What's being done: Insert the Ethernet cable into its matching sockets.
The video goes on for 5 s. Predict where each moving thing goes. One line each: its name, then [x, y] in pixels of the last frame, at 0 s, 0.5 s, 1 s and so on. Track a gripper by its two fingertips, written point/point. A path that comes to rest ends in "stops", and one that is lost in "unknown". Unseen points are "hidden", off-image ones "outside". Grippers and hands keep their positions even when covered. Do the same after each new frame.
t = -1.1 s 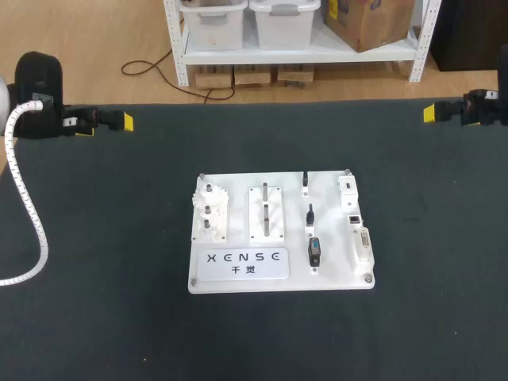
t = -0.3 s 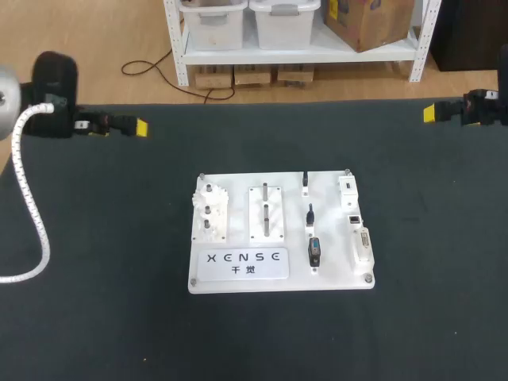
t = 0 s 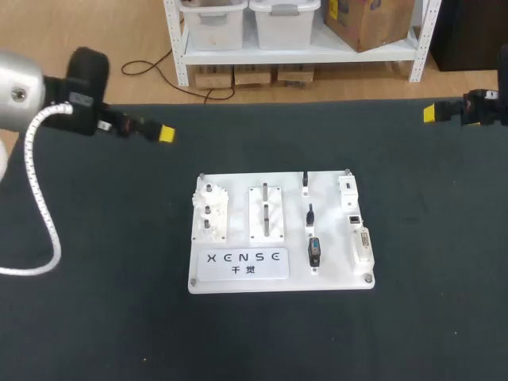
robot's left gripper: [139, 126]/[168, 136] [196, 146]/[207, 172] [239, 164]/[239, 201] [259, 187]/[263, 226] [262, 186]/[265, 224] stops
robot's right gripper: [427, 117]/[462, 120] [427, 117]/[462, 120] [427, 117]/[462, 120] [427, 117]/[462, 120] [427, 117]/[462, 120] [350, 129]/[388, 132] [297, 169]/[340, 171] [294, 202]/[342, 201] [297, 214]/[331, 210] [300, 217]/[322, 214] [307, 217]/[316, 216]

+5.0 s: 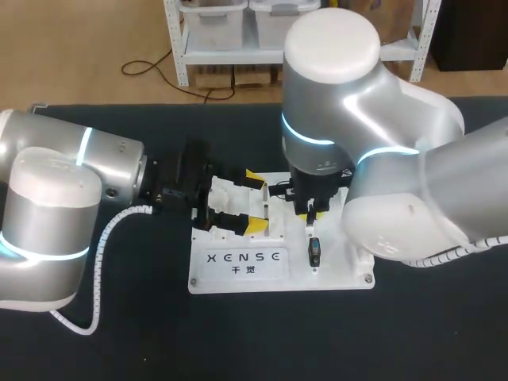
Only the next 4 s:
black Ethernet plug: [310, 215] [314, 207] [335, 205] [355, 209] stops
robot's right gripper: [307, 217]/[316, 216] [309, 210]/[316, 209] [332, 203]/[339, 202] [353, 210]/[360, 210] stops

